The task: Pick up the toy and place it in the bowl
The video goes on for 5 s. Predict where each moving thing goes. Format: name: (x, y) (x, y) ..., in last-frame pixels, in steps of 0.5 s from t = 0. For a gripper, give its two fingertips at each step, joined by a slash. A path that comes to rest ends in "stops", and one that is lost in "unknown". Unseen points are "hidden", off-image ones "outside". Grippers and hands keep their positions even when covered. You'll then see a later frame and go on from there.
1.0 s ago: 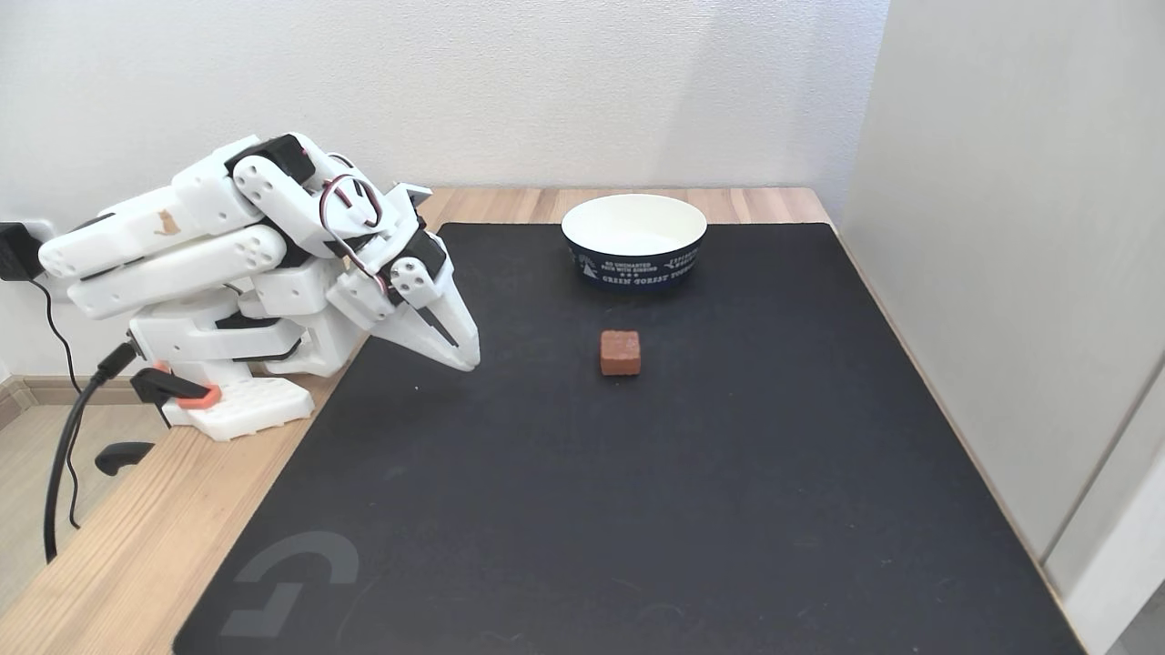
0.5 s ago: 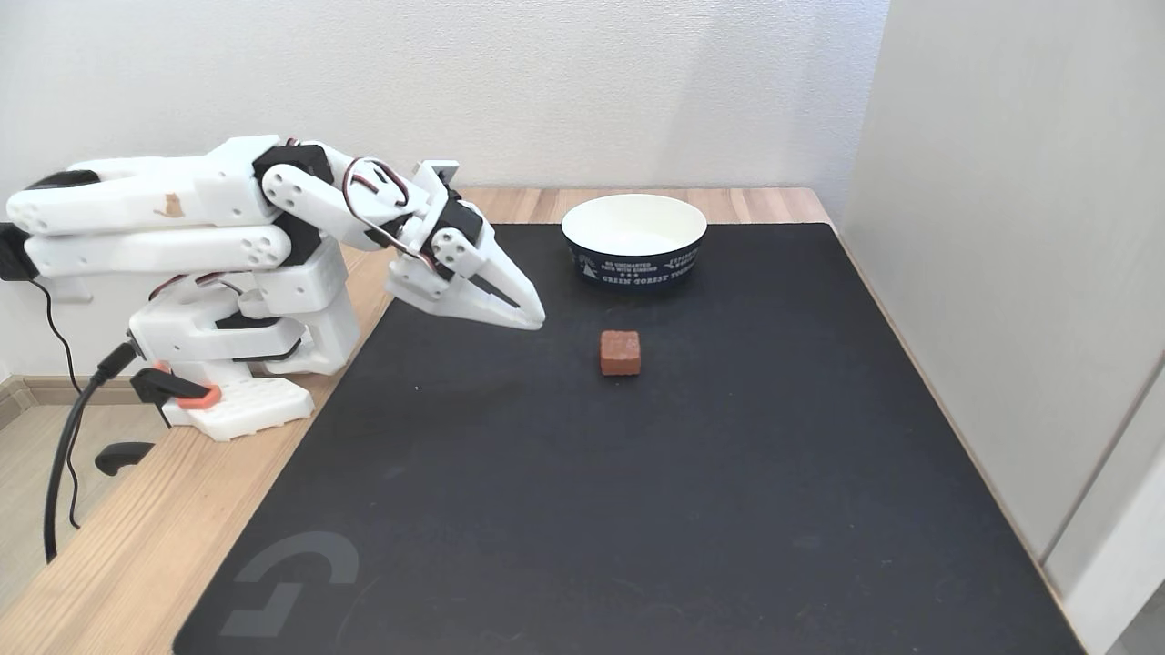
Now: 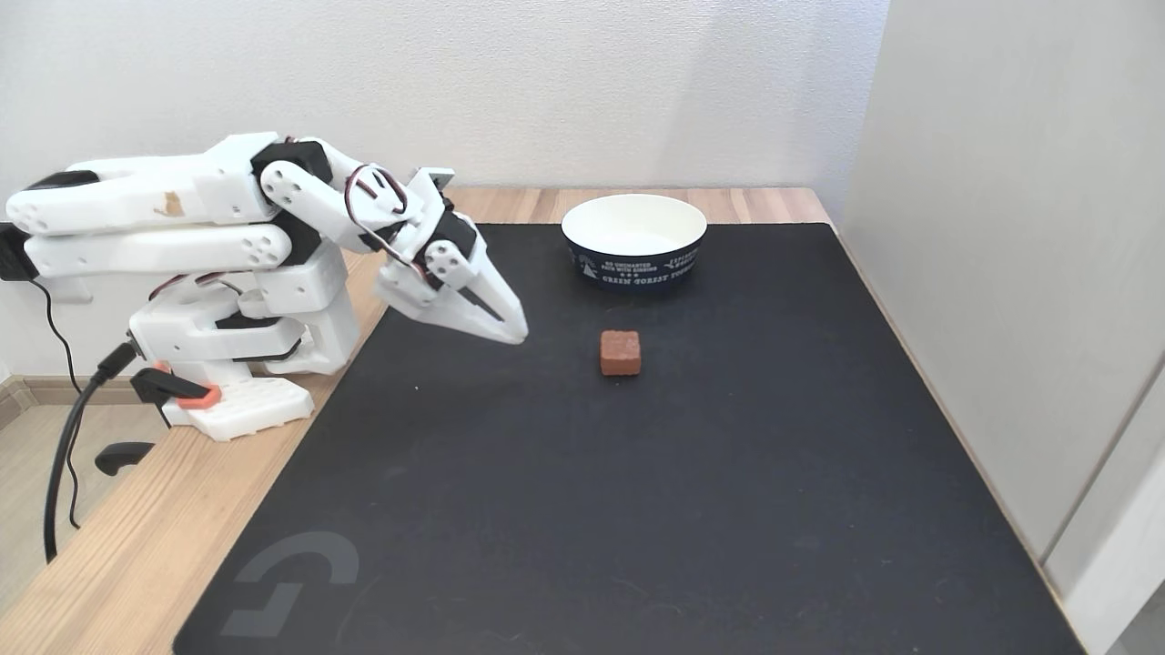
reddish-brown toy cube: (621, 353) (621, 353) (621, 353) (621, 353) (621, 353) (621, 353) (621, 353) (621, 353) (621, 353) (624, 352) (639, 305)
gripper: (526, 339)/(526, 339) (516, 340)/(516, 340) (517, 329)/(517, 329) (517, 329)/(517, 329) (555, 267)/(582, 211) (544, 244)/(574, 187) (568, 283)/(643, 258) (557, 365)/(631, 369) (558, 387)/(632, 397) (563, 387)/(637, 399) (601, 384)/(611, 385)

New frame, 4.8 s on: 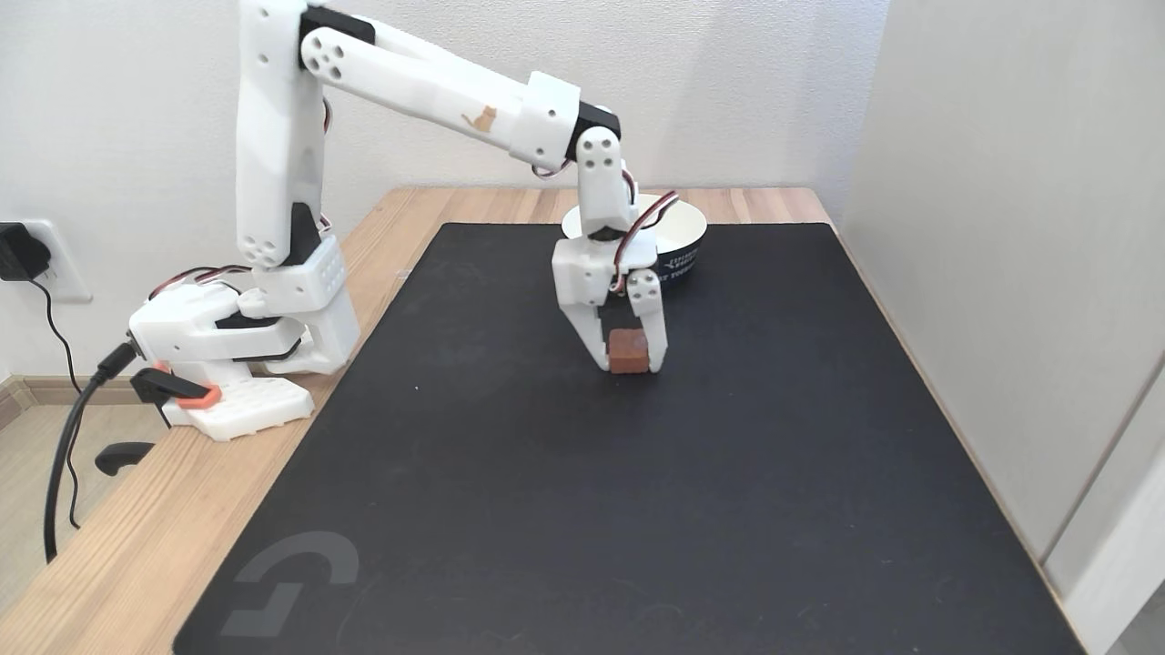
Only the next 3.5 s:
reddish-brown toy cube: (628, 351) (655, 237) (644, 162) (618, 199) (623, 219) (636, 229) (648, 238) (648, 238)
gripper: (601, 388)/(618, 388) (622, 342)/(631, 340) (659, 145)/(664, 138) (620, 218)/(625, 212) (613, 232)/(646, 197) (616, 208)/(616, 208) (556, 309)/(556, 308) (531, 329)/(531, 329)

